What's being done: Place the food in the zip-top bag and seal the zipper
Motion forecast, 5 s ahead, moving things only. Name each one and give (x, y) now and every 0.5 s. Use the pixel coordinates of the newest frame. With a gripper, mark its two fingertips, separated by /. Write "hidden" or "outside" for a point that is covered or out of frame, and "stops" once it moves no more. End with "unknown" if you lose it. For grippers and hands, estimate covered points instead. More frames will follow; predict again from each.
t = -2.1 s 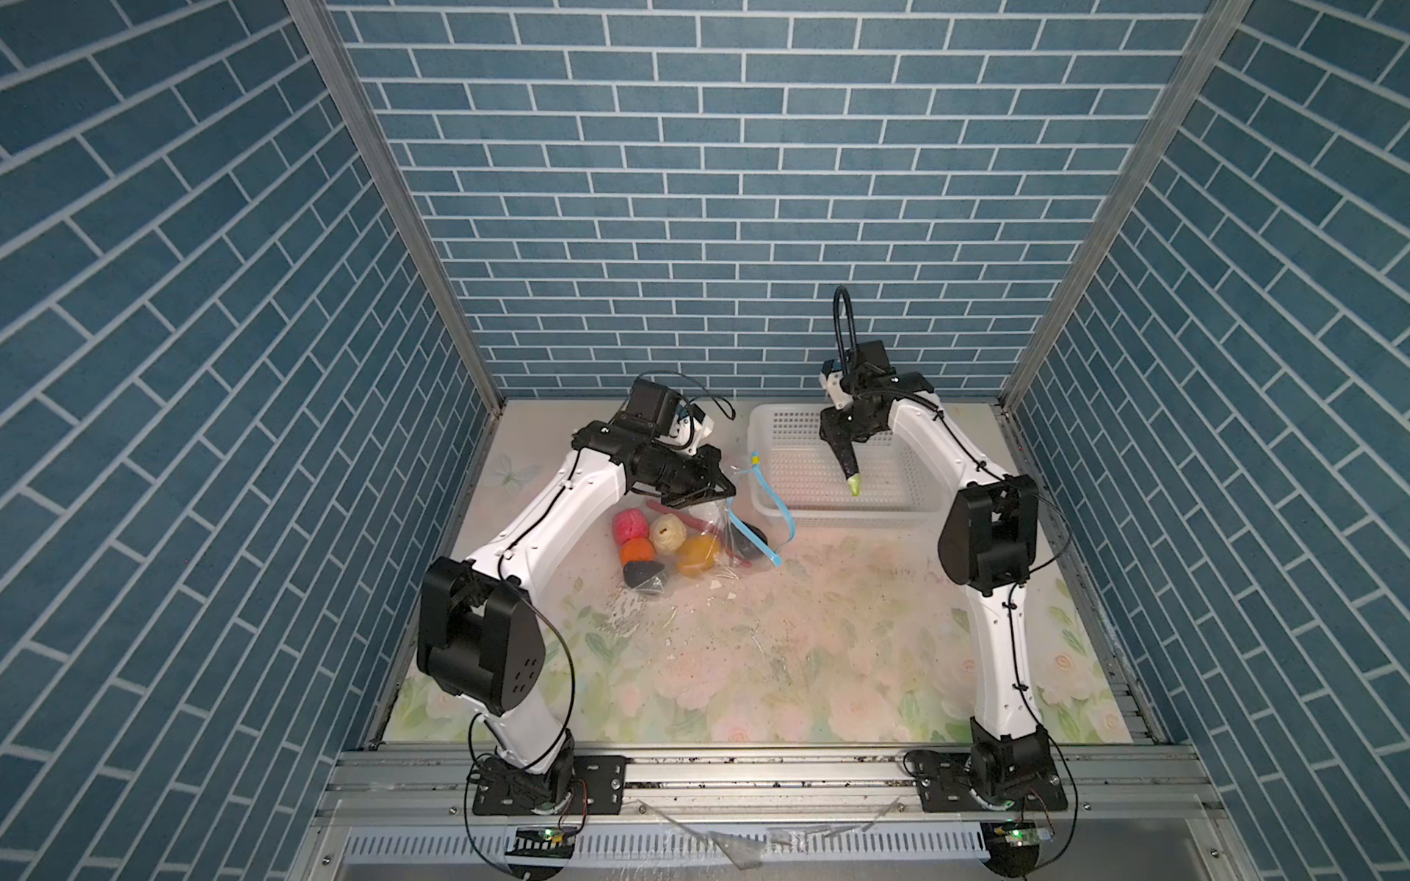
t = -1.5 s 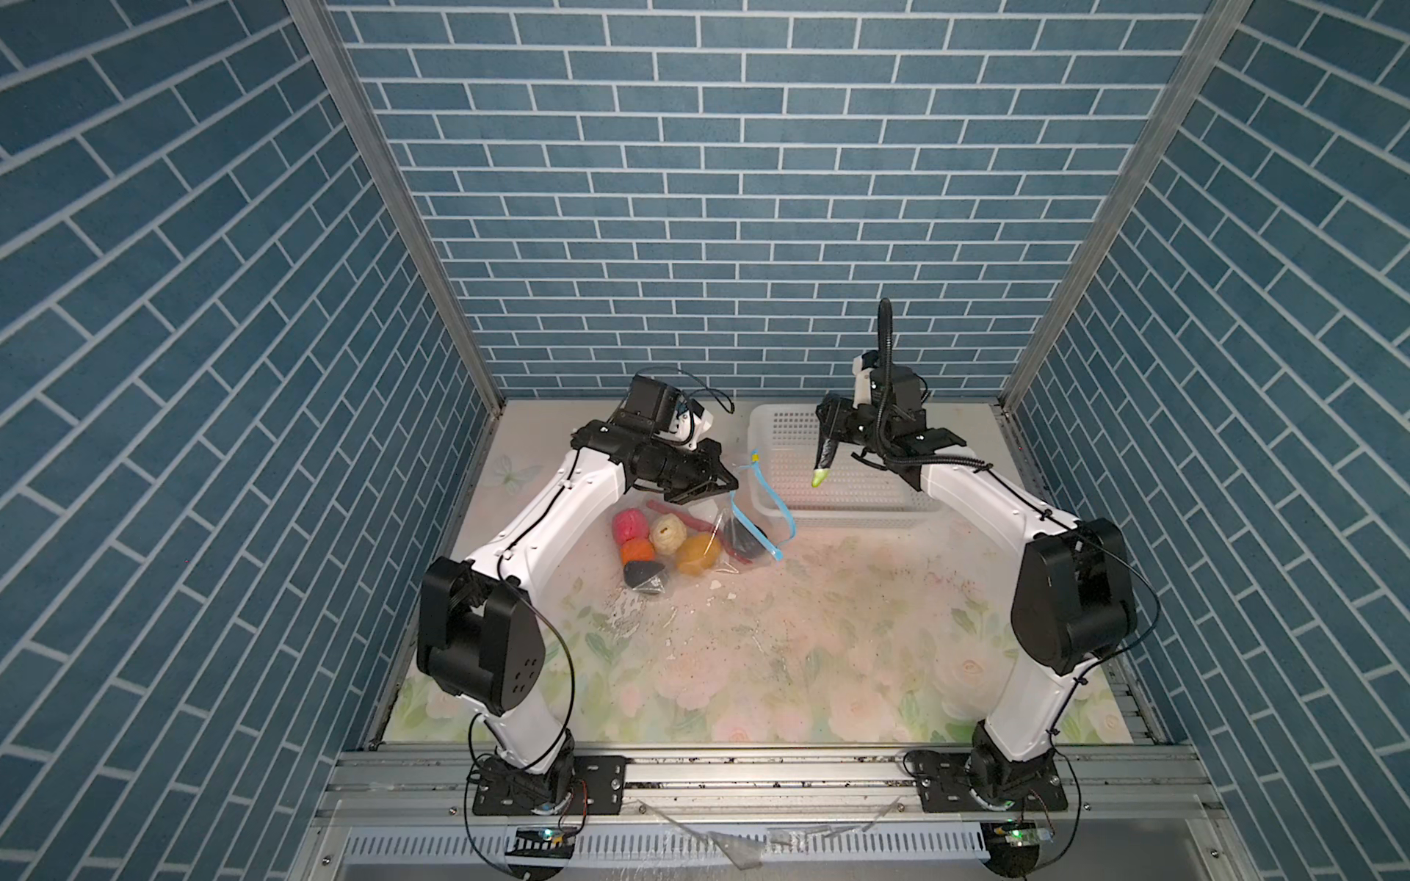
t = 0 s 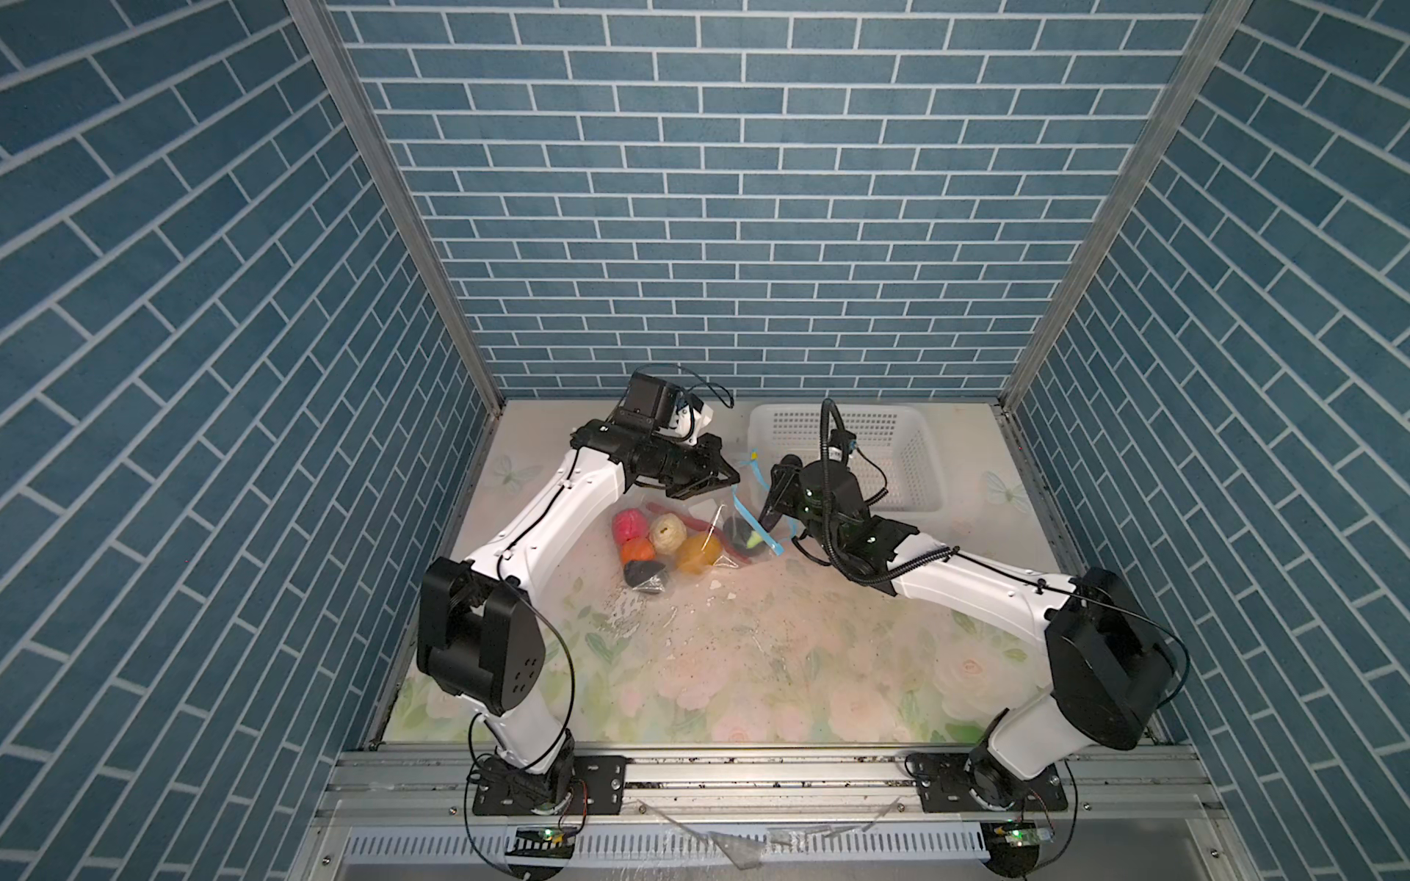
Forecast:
dark eggplant with green stem: (771, 518) (767, 531) (751, 542) (706, 534) (687, 531) stops
robot's right gripper: (775, 469)/(793, 477) (766, 482)/(784, 491) (753, 489)/(774, 500) (751, 492)/(774, 504) (765, 475)/(787, 486) (817, 504)/(838, 520) (837, 499)/(849, 528) (845, 496)/(850, 527) (844, 499)/(848, 530) (841, 488)/(845, 517) (841, 474)/(844, 503)

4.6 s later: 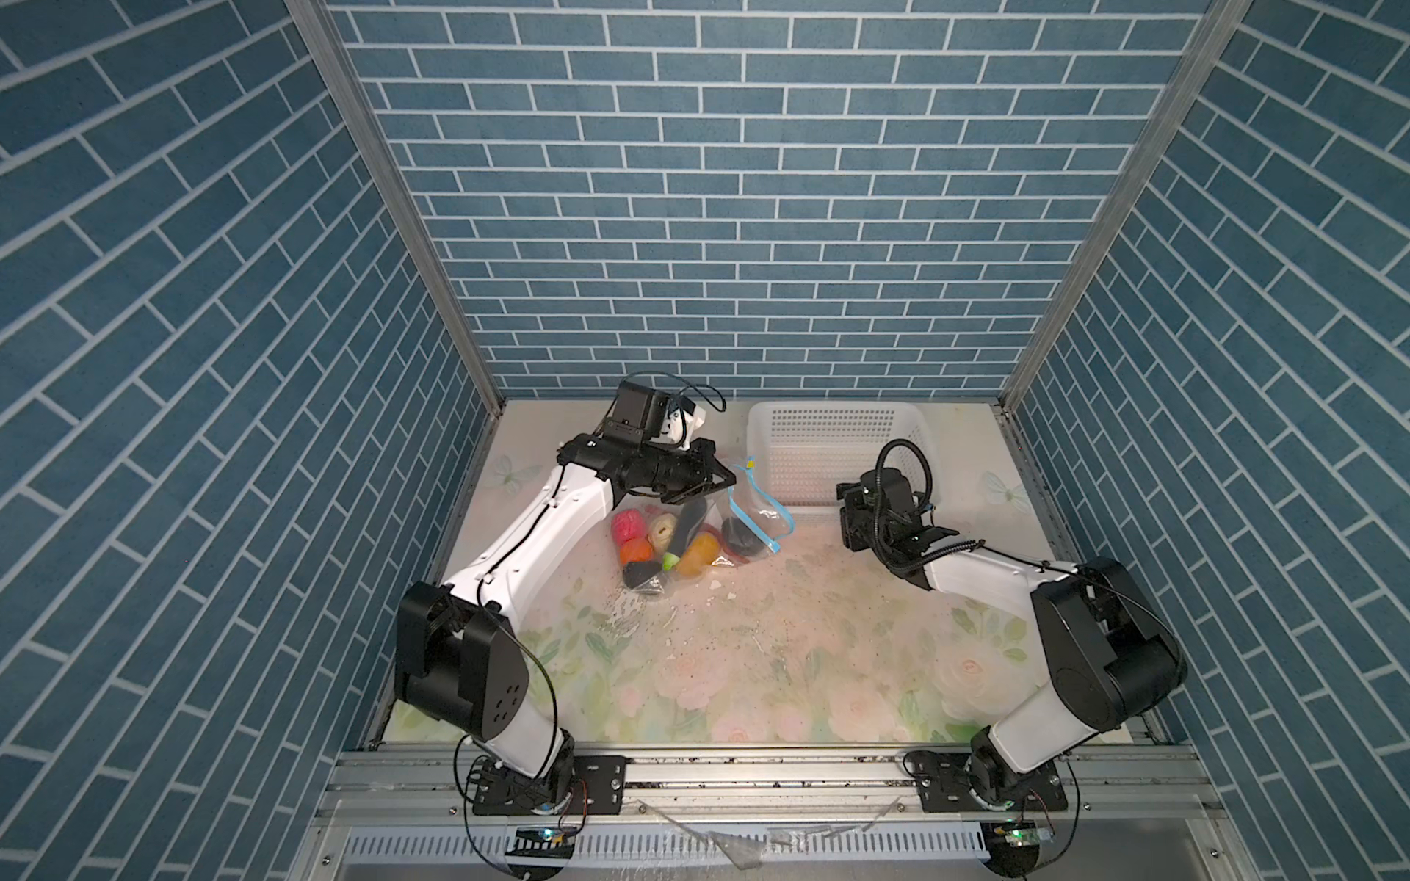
white plastic basket: (842, 456) (839, 444) (837, 432) (835, 420) stops
robot's right gripper: (842, 486)/(845, 515) (840, 471)/(842, 500) (843, 459)/(844, 487) (836, 448)/(838, 474) (834, 437)/(838, 461) (823, 440)/(829, 461) (796, 454)/(811, 468) (773, 490)/(787, 499) (771, 522)/(788, 531) (781, 522)/(798, 531) (779, 538)/(783, 541)

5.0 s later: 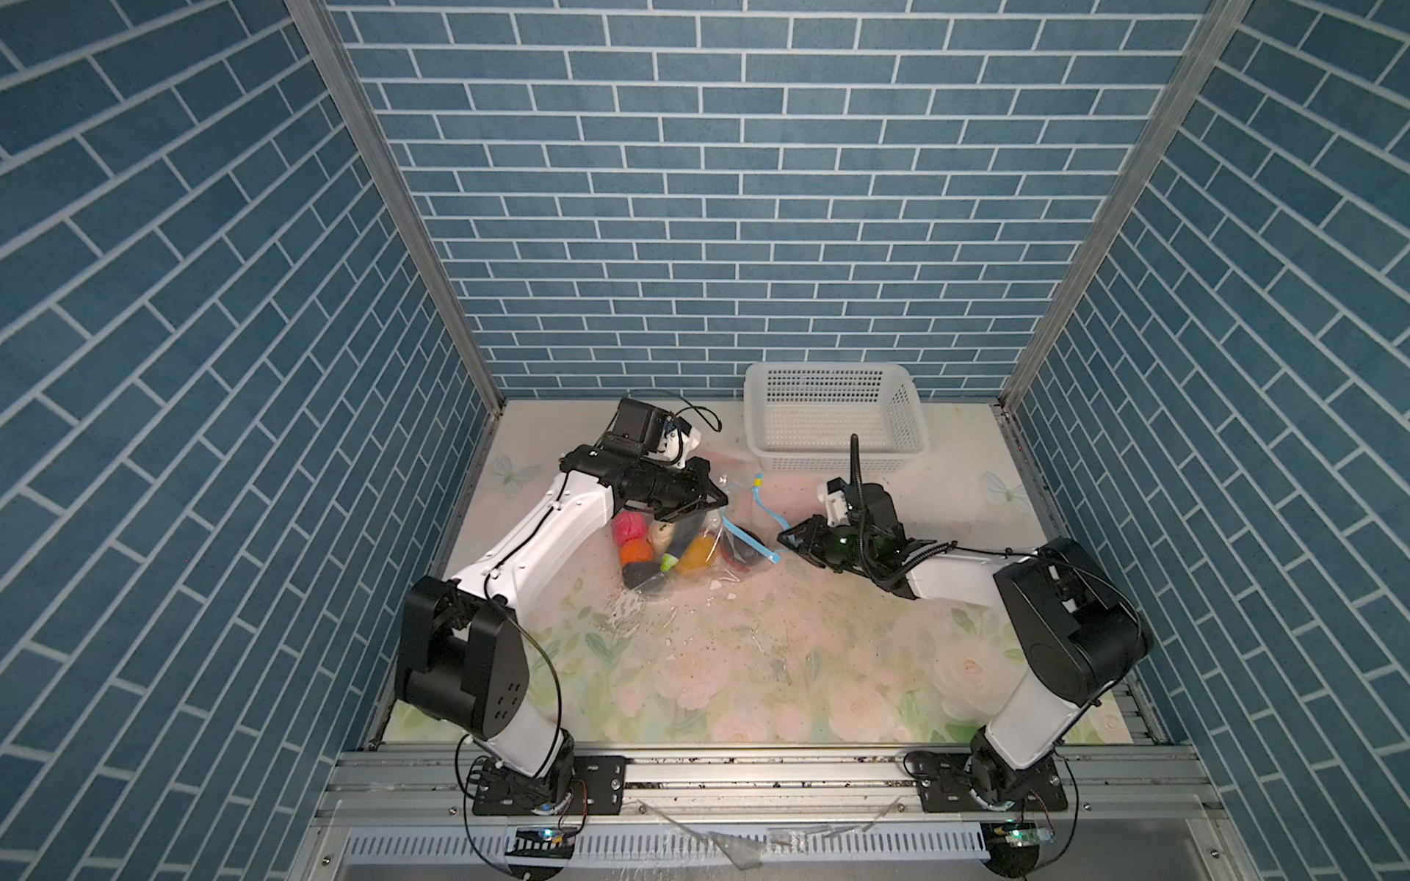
clear zip-top bag with blue zipper: (701, 531) (701, 527) (706, 510) (723, 493) (743, 481) (725, 489) (733, 494) (740, 498) stops
dark eggplant with green stem: (685, 535) (682, 534) (681, 527) (705, 520) (735, 510) (695, 524) (703, 526) (712, 529) stops
robot's left gripper: (726, 500)/(726, 500) (725, 498)/(726, 498) (718, 476)/(718, 476) (708, 465)/(709, 465) (709, 460)/(710, 460) (723, 455)/(724, 455) (727, 465)/(727, 465) (731, 463)/(732, 463) (732, 467)/(733, 467) (729, 466)/(730, 466) (702, 466)/(731, 459)
robot's right gripper: (779, 538)/(783, 541) (773, 524)/(774, 525) (763, 483)/(763, 483) (760, 455)/(760, 455) (754, 432)/(754, 432) (748, 442)/(748, 442) (735, 448)/(750, 445) (785, 513)/(810, 473) (788, 506)/(804, 484) (797, 493)/(797, 493) (807, 479)/(808, 478)

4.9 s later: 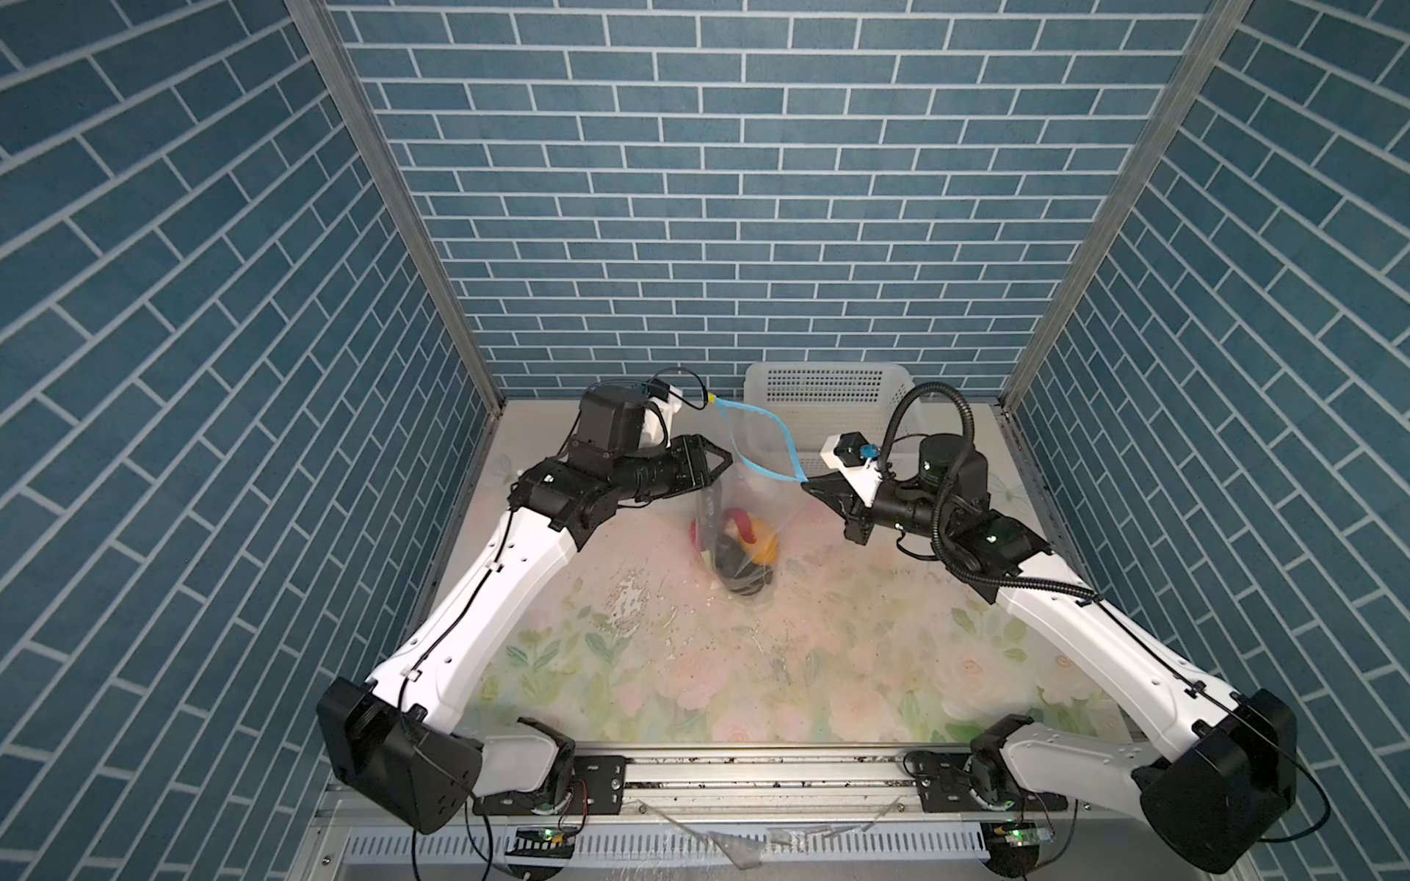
clear zip-top bag with blue zipper: (745, 491) (757, 492) (767, 496) (773, 499) (775, 502) (777, 504) (776, 506) (774, 508) (764, 514) (764, 521) (778, 518)
dark eggplant with green stem: (714, 531) (723, 525) (734, 528) (739, 532) (742, 535) (744, 537) (740, 542) (735, 547) (730, 550) (735, 559) (743, 564)
robot's left gripper: (708, 466)/(731, 458) (696, 484)/(727, 502) (700, 463)/(722, 490) (702, 426)/(718, 457) (713, 417)/(724, 447) (730, 419)/(736, 447) (731, 433)/(731, 434) (719, 455)/(719, 455) (694, 469)/(695, 470) (688, 483)/(688, 483) (714, 489)/(715, 490)
robot's right gripper: (805, 484)/(805, 483) (816, 481)/(816, 480) (833, 488)/(833, 487) (840, 488)/(840, 487) (837, 489)/(837, 488) (838, 489)/(838, 488) (840, 487)/(840, 487) (844, 484)/(844, 484) (855, 482)/(855, 481) (858, 485)/(858, 484) (841, 505)/(847, 467)

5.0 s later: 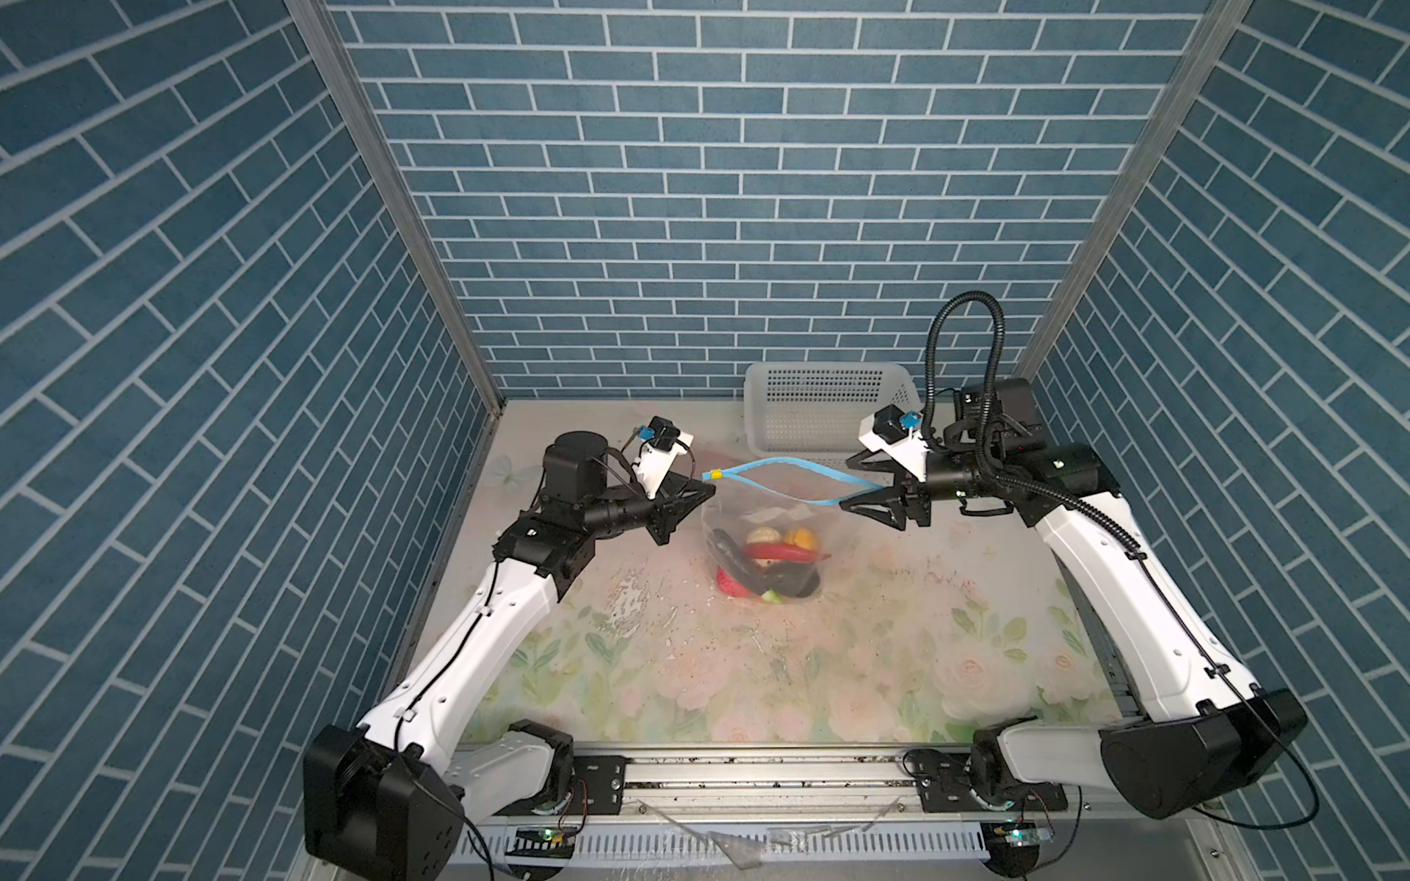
robot's right gripper: (841, 505)/(847, 467) (770, 514)/(764, 457) (749, 500)/(746, 478) (750, 492)/(750, 491) (750, 494)/(750, 493) (750, 496)/(750, 495) (746, 511)/(741, 492) (740, 503)/(735, 483) stops

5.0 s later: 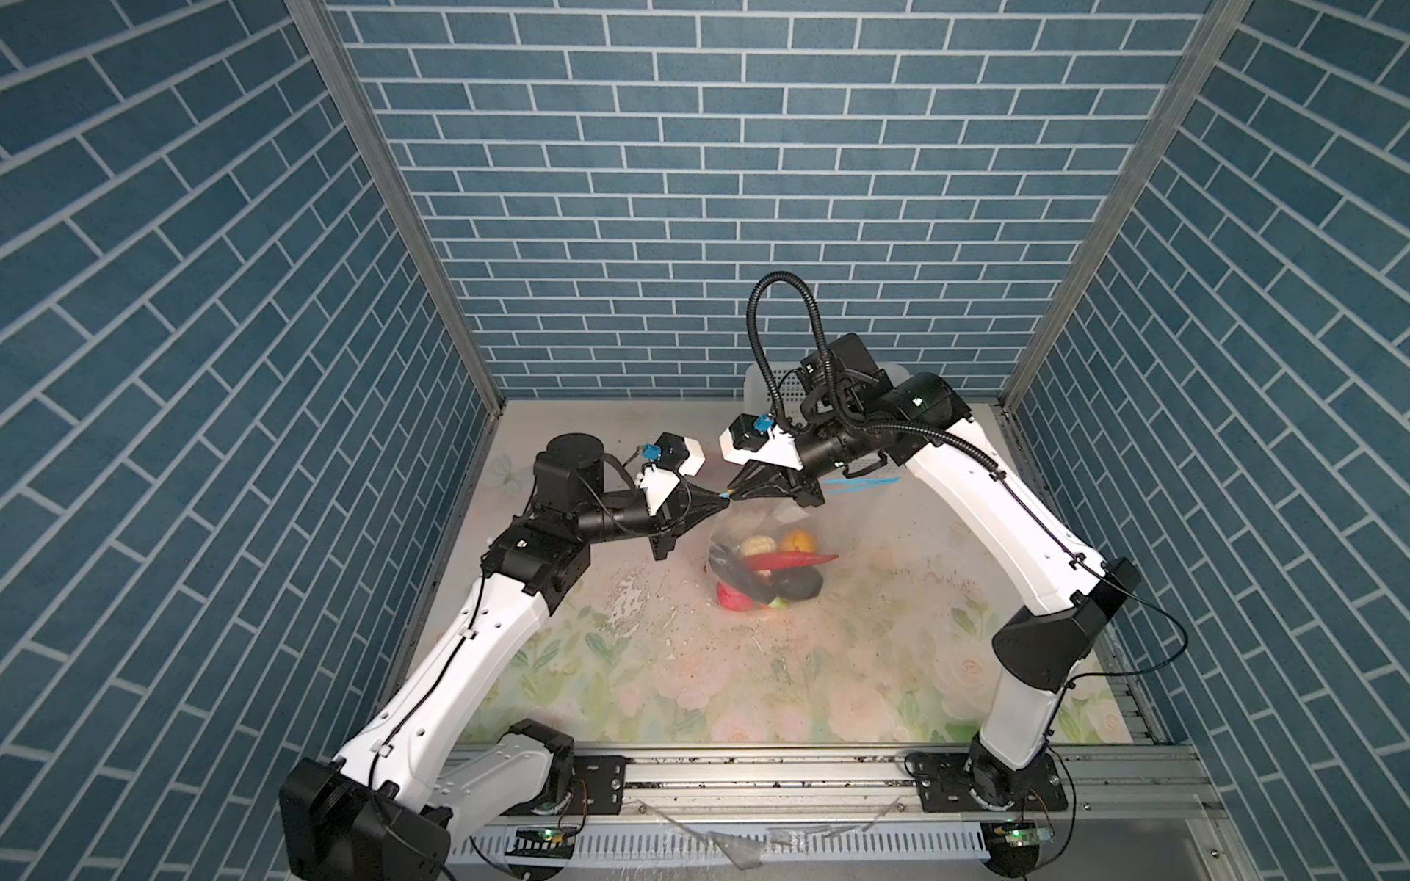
robot's left gripper: (728, 501)/(729, 502) (726, 499)/(726, 500) (722, 496)/(722, 497) (724, 496)/(724, 496) (730, 476)/(738, 496) (739, 484)/(740, 486) (739, 486)/(740, 488) (739, 485)/(739, 487) (732, 478)/(732, 479) (719, 471)/(719, 472) (701, 462)/(701, 463)
robot's right gripper: (732, 498)/(731, 492) (733, 494)/(732, 489) (739, 490)/(738, 485) (756, 484)/(755, 480) (759, 481)/(758, 477) (759, 483)/(758, 477) (757, 492)/(754, 472) (755, 487)/(754, 482) (755, 486)/(755, 482) (759, 483)/(759, 479) (766, 479)/(766, 474)

